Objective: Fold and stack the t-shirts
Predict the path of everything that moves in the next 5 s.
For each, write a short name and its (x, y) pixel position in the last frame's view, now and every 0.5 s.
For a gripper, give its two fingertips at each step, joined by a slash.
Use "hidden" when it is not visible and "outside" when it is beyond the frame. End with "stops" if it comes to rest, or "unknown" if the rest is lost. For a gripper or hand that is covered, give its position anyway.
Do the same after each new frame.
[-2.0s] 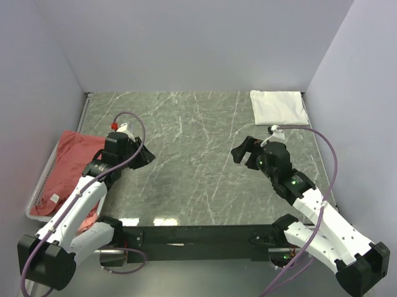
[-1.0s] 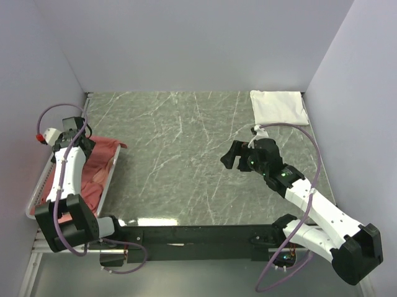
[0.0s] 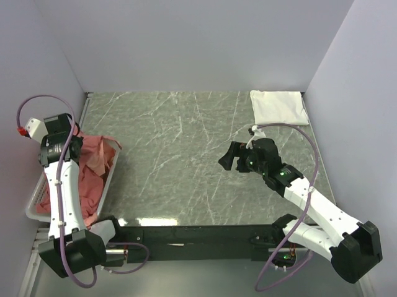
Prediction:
dark red t-shirt: (76, 171) (76, 171) (78, 170) (78, 169) (73, 158) (64, 145) (87, 114) (157, 107) (174, 115) (178, 125) (182, 137)
robot's left gripper: (73, 147)/(73, 145) (67, 169)/(75, 147) (71, 177)/(74, 167) (63, 156)/(63, 156) (40, 117)/(40, 117) (37, 94)/(37, 94) (56, 52)/(56, 52) (150, 30)/(150, 30) (195, 82)/(195, 82) (177, 65)/(178, 65) (225, 125)/(228, 124)
robot's right gripper: (219, 161)/(236, 161) (217, 162)/(234, 162) (216, 164)/(232, 163) (217, 165)/(232, 164) (216, 163)/(232, 163) (215, 161)/(231, 161) (214, 159)/(230, 159) (216, 152)/(233, 152) (227, 147)/(246, 147) (218, 142)/(237, 138) (226, 151)/(245, 151)

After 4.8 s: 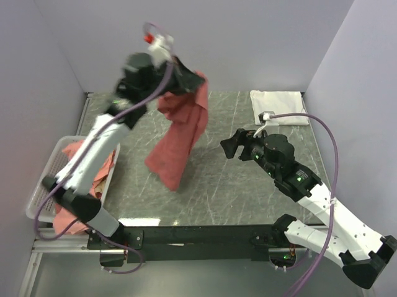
dark red t-shirt: (180, 131) (187, 150) (191, 161) (191, 161) (191, 161) (191, 161) (191, 161) (191, 161) (195, 161) (195, 161) (198, 160)
robot's left gripper: (202, 80)/(203, 80) (213, 138)/(228, 135) (163, 166)/(173, 161) (156, 169)/(163, 165) (158, 173)/(165, 170) (160, 174)/(167, 171) (160, 176)/(166, 174) (163, 175)/(163, 175) (164, 176)/(164, 176) (165, 174)/(165, 174) (163, 173)/(163, 173)
robot's right gripper: (221, 142)/(240, 140) (230, 161)/(248, 163) (227, 162)/(239, 164) (225, 161)/(237, 164) (225, 161)/(237, 164) (225, 161)/(236, 163) (225, 161)/(236, 164) (222, 156)/(233, 159) (205, 146)/(216, 148) (210, 138)/(211, 138) (244, 119)/(244, 119)

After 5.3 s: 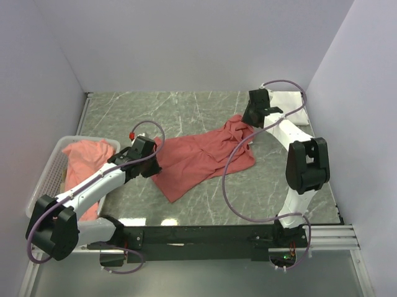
robot's left gripper: (160, 170)/(160, 170) (161, 171)/(161, 171) (161, 171)/(161, 171) (160, 170)/(160, 170) (152, 168)/(152, 168) (142, 134)/(142, 134) (172, 159)/(178, 156) (179, 148)/(186, 145) (182, 150)/(189, 147) (187, 149)/(189, 148) (187, 151)/(187, 151)
robot's right gripper: (244, 120)/(250, 122) (225, 146)/(236, 147) (224, 152)/(233, 154) (225, 138)/(225, 138) (245, 115)/(245, 115) (257, 103)/(257, 103) (253, 145)/(253, 145) stops

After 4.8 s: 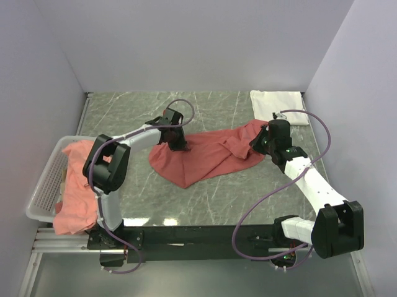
robot's left gripper: (188, 149)/(188, 149) (196, 166)/(196, 166) (199, 187)/(200, 187) (200, 185)/(208, 187) (201, 188)/(211, 191) (204, 188)/(212, 192) (196, 189)/(196, 189) (165, 176)/(165, 176) (157, 172)/(157, 172) (154, 168)/(154, 168) (139, 145)/(139, 145)
robot's right gripper: (251, 143)/(251, 143) (250, 143)/(250, 143) (251, 151)/(251, 151) (251, 151)/(251, 151) (250, 151)/(250, 151) (250, 150)/(250, 150) (250, 150)/(250, 150) (249, 164)/(255, 168) (240, 168)/(252, 173) (240, 166)/(241, 166) (261, 138)/(261, 138)

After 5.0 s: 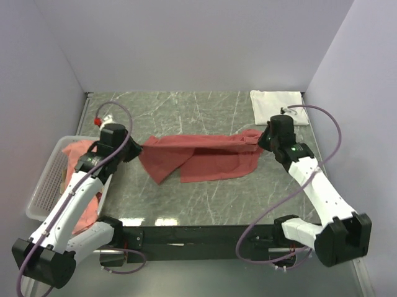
dark red t-shirt: (200, 156) (199, 156) (196, 161) (196, 161) (197, 161) (199, 151) (202, 141) (198, 138) (191, 92) (193, 72) (194, 106)
robot's left gripper: (140, 147)/(140, 147) (128, 138)/(128, 138) (132, 147)/(132, 147) (134, 147)/(134, 147) (135, 149)/(135, 149) (129, 125)/(129, 125) (91, 89)/(91, 89) (108, 61)/(108, 61) (112, 23)/(112, 23) (110, 67)/(110, 67) (131, 156)/(131, 156)
robot's right gripper: (260, 139)/(260, 139) (257, 162)/(262, 165) (248, 173)/(256, 179) (244, 177)/(254, 183) (248, 178)/(248, 178) (266, 127)/(266, 127) (311, 93)/(311, 93) (295, 59)/(295, 59) (264, 28)/(264, 28) (270, 68)/(270, 68) (262, 157)/(262, 157)

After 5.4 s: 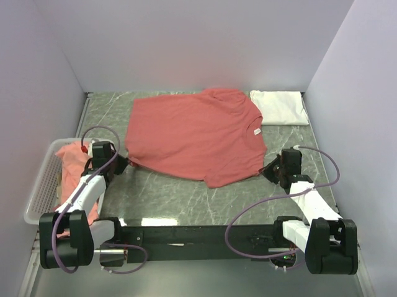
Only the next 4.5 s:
robot's left gripper: (128, 161)/(128, 161) (124, 164)/(124, 164) (130, 177)/(130, 176) (128, 179)/(129, 178) (129, 179)/(129, 179) (129, 179)/(129, 179) (129, 180)/(129, 179) (128, 180)/(132, 176) (131, 176)/(135, 171) (133, 184)/(139, 175)
robot's right gripper: (260, 170)/(260, 170) (266, 171)/(266, 171) (255, 169)/(262, 174) (241, 158)/(248, 160) (234, 159)/(241, 160) (234, 160)/(238, 161) (237, 159)/(237, 159) (249, 153)/(249, 153) (261, 156)/(261, 156) (266, 155)/(266, 155)

